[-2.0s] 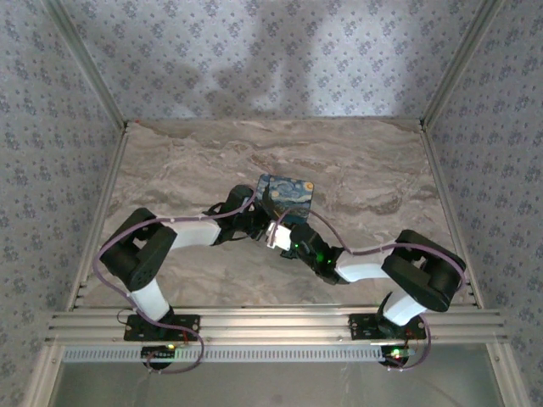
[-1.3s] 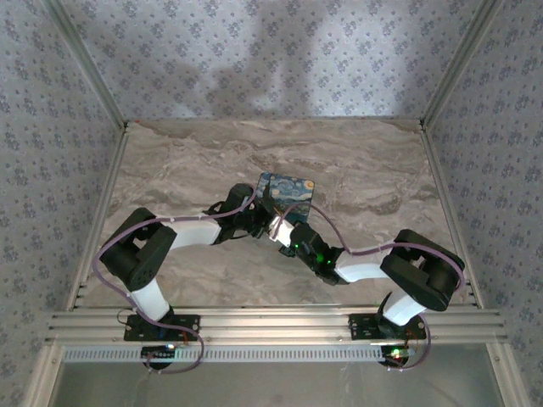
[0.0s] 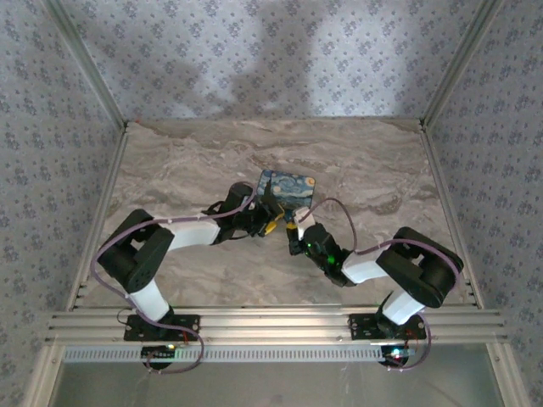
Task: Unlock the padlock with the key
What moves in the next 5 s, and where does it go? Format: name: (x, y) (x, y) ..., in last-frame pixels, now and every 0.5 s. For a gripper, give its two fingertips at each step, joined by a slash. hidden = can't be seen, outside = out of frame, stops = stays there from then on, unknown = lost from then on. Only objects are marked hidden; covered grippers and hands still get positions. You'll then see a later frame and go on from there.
robot's left gripper: (275, 224)/(282, 214) (246, 208)/(258, 194) (243, 180)/(260, 170) (247, 187)/(265, 179) (249, 189)/(266, 181) (248, 193)/(265, 185) stops
robot's right gripper: (290, 225)/(290, 225) (294, 224)/(294, 224) (296, 224)/(297, 225) (297, 225)/(297, 225) (299, 228)/(304, 229) (301, 221)/(311, 223) (291, 216)/(302, 218) (288, 212)/(297, 213) (288, 212)/(294, 213) (291, 213)/(294, 213) (293, 213)/(294, 213)

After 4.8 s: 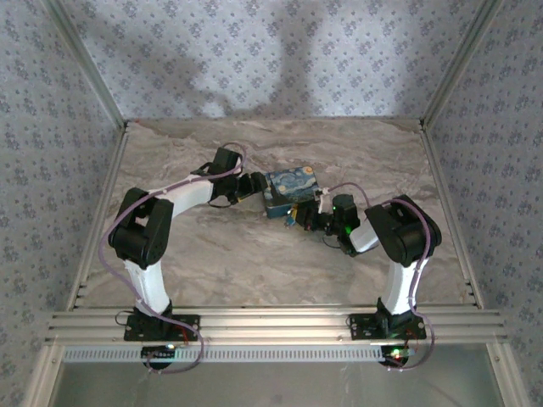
small blue padlock: (290, 220) (294, 218) (298, 215) (306, 211) (319, 217) (324, 242) (318, 256) (315, 254) stops
small silver key: (286, 227) (291, 225) (295, 222) (304, 217) (316, 224) (321, 250) (315, 265) (313, 263) stops
robot's left gripper: (248, 196)/(265, 187) (247, 196)/(264, 187) (247, 197)/(264, 188) (245, 198)/(262, 189) (225, 178)/(246, 168) (187, 181)/(213, 170) (183, 181)/(209, 169) (181, 184)/(208, 172) (180, 184)/(207, 172) (178, 184)/(205, 172) (155, 186)/(185, 172)
robot's right gripper: (293, 213)/(294, 213) (296, 213)/(297, 213) (301, 210)/(302, 210) (311, 206)/(312, 206) (324, 212)/(324, 212) (327, 236)/(327, 237) (319, 250)/(319, 250) (313, 248)/(313, 248) (309, 244)/(314, 245) (316, 223)/(326, 223) (349, 191)/(370, 193)

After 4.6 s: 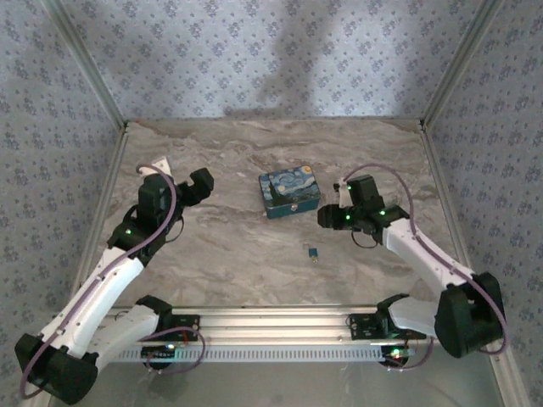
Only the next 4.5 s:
robot's left gripper: (177, 184)/(204, 172) (148, 186)/(177, 171) (140, 199)/(169, 184) (154, 196)/(183, 187) (157, 195)/(187, 189) (154, 198)/(184, 191) (153, 199)/(183, 196) (154, 194)/(184, 192) (156, 197)/(185, 195) (154, 193)/(182, 191)
robot's right gripper: (319, 217)/(331, 217) (356, 191)/(380, 194) (375, 198)/(402, 208) (374, 199)/(403, 208) (368, 194)/(397, 198) (361, 190)/(390, 192) stops

